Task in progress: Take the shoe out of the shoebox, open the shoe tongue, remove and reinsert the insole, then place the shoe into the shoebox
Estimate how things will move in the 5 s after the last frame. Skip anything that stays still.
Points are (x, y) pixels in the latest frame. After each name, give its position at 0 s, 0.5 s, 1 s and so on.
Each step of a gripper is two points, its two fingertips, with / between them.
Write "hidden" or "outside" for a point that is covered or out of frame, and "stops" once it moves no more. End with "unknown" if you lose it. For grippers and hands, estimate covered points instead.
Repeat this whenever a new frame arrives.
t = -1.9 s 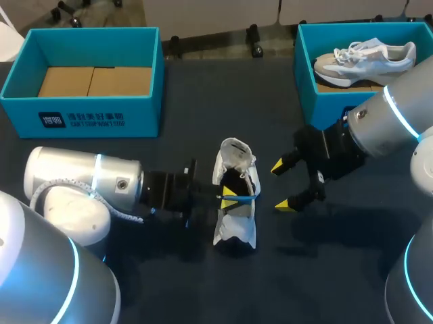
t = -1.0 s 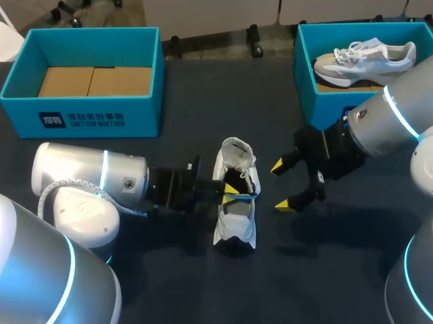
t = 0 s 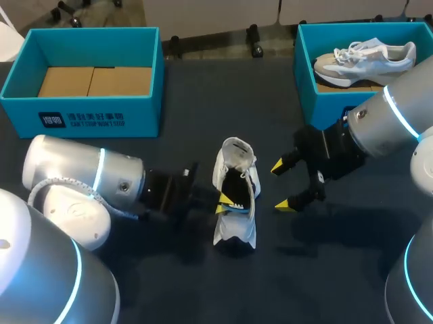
robot's left gripper: (231, 204)/(231, 206) (236, 199)/(235, 201) (230, 195)/(228, 205) (228, 203)/(227, 204) (233, 196)/(231, 201) (231, 203)/(231, 205) (235, 200)/(233, 206) (232, 182)/(219, 212) (225, 189)/(221, 196) (225, 185)/(225, 185) (223, 190)/(222, 190)
robot's right gripper: (278, 208)/(275, 176) (278, 208)/(275, 176) (278, 208)/(275, 176) (278, 208)/(275, 176) (278, 208)/(275, 176) (278, 208)/(275, 176) (278, 208)/(275, 176) (278, 208)/(275, 176) (278, 208)/(275, 176) (280, 201)/(277, 169) (297, 179)/(294, 147)

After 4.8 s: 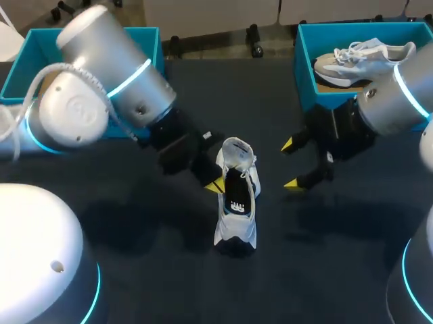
robot's left gripper: (223, 190)/(223, 190) (223, 189)/(222, 189) (222, 189)/(221, 190) (215, 182)/(214, 182) (227, 185)/(226, 185) (231, 196)/(230, 196) (233, 206)/(232, 206) (235, 210)/(234, 210) (233, 215)/(232, 215) (235, 225)/(235, 225) (239, 225)/(238, 225)
robot's right gripper: (288, 188)/(285, 156) (310, 161)/(307, 129) (331, 137)/(324, 106) (335, 133)/(327, 102) stops

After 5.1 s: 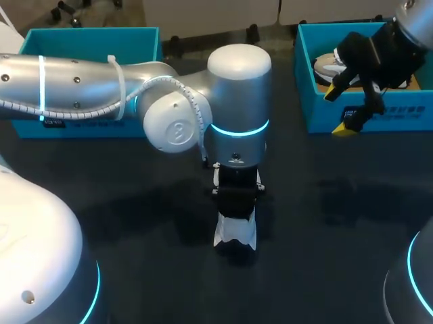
robot's left gripper: (238, 227)/(238, 227) (237, 231)/(236, 230) (231, 218)/(231, 218) (230, 210)/(229, 210) (229, 204)/(229, 204) (227, 189)/(226, 189) (239, 184)/(222, 182) (249, 186)/(213, 182) (250, 180)/(213, 176) (249, 163)/(212, 160) (243, 144)/(206, 141)

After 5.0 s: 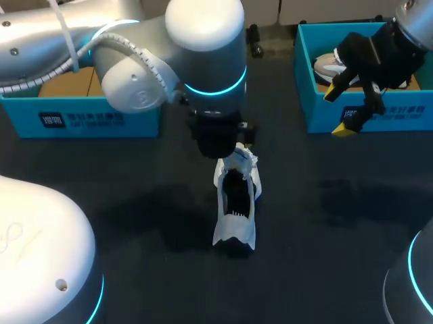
robot's left gripper: (243, 144)/(206, 141) (235, 139)/(217, 138) (242, 141)/(222, 138) (248, 148)/(228, 146) (250, 155)/(233, 153) (245, 159)/(231, 157) (245, 173)/(230, 171) (246, 181)/(231, 179) (246, 188)/(231, 187) (247, 179)/(231, 180) (244, 173)/(218, 184)

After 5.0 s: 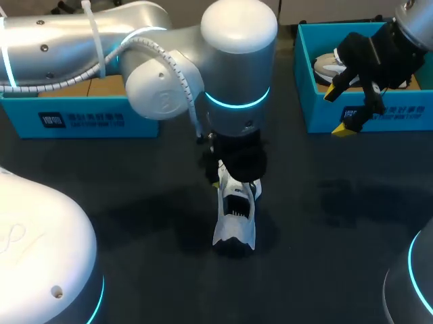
white and black sneaker: (236, 198) (236, 198) (236, 198) (236, 198) (236, 198) (236, 198) (236, 198) (232, 195) (228, 191) (224, 172) (216, 145)
robot's left gripper: (244, 173)/(218, 184) (239, 171)/(210, 194) (233, 166)/(210, 195) (217, 185)/(211, 220) (230, 200)/(228, 235) (233, 217)/(233, 252) (231, 224)/(232, 259) (231, 236)/(232, 253) (233, 243)/(233, 249) (225, 222)/(225, 228) (218, 194)/(218, 200)

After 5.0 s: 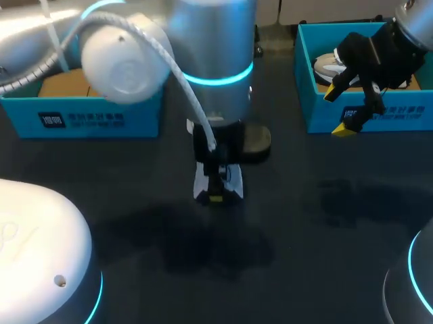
white and black sneaker: (216, 145) (210, 125) (189, 114) (147, 101) (102, 92) (56, 85) (19, 79) (13, 68) (14, 49) (21, 43) (29, 36)
robot's left gripper: (218, 194)/(218, 200) (207, 171)/(206, 177) (175, 159)/(172, 165) (126, 144)/(123, 149) (79, 131)/(75, 136) (28, 124)/(23, 129) outside outside outside outside outside

